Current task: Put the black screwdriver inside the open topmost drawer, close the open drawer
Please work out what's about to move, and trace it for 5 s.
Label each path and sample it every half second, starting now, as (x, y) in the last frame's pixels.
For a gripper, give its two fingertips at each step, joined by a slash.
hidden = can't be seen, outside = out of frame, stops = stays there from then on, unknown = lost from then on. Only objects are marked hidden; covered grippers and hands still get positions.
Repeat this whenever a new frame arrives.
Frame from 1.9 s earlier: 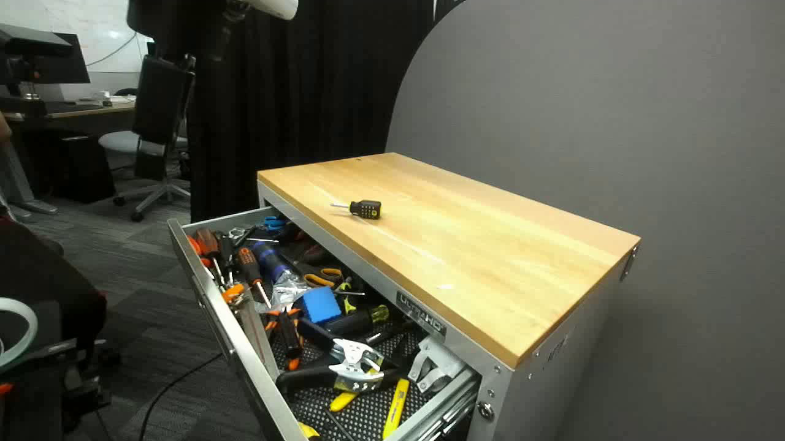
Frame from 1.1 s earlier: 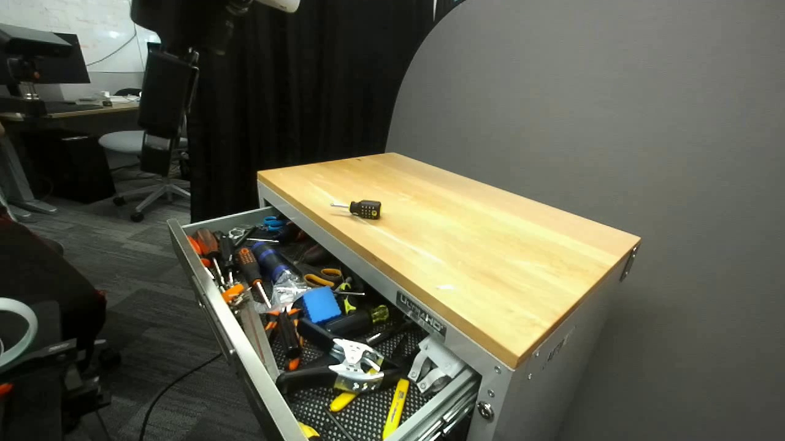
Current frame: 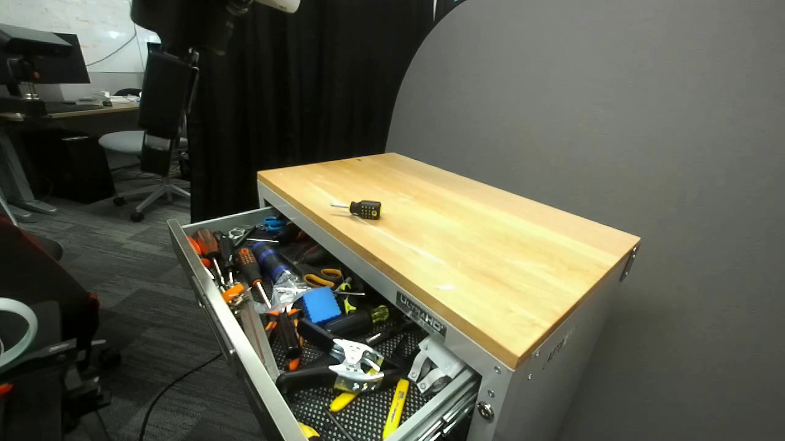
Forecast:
black stubby screwdriver: (359, 209) (359, 209) (359, 209) (359, 209) (359, 209) (359, 209) (359, 209) (359, 210) (359, 211) (338, 221) (303, 235)
gripper: (156, 172)/(167, 147) (152, 176)/(162, 150) (180, 166)/(177, 141) (253, 161)/(249, 139) (316, 182)/(312, 163) (355, 185)/(351, 170) (372, 194)/(371, 181) (372, 216)/(373, 205) (375, 218)/(376, 213) (362, 228)/(361, 223) (318, 252)/(319, 245)

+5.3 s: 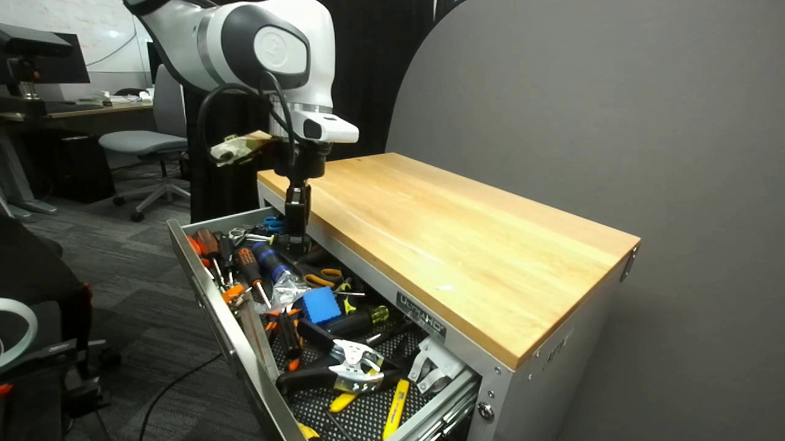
black stubby screwdriver: (285, 243) (272, 282) (272, 282) (273, 281) (284, 277) (294, 273) (302, 269) hidden hidden hidden hidden
metal tool drawer: (314, 333) (314, 333) (314, 333) (315, 333) (324, 331) (333, 330) (344, 327) (360, 322) (370, 317) (376, 315) (379, 314)
gripper: (299, 256)/(301, 248) (264, 247)/(263, 230) (179, 272)/(180, 248) (140, 342)/(144, 312) (158, 362)/(158, 355) (190, 345)/(190, 343) (235, 310)/(235, 309) (266, 283)/(266, 282) (289, 267)/(288, 266) (302, 260)/(302, 259) (303, 258)/(301, 254)

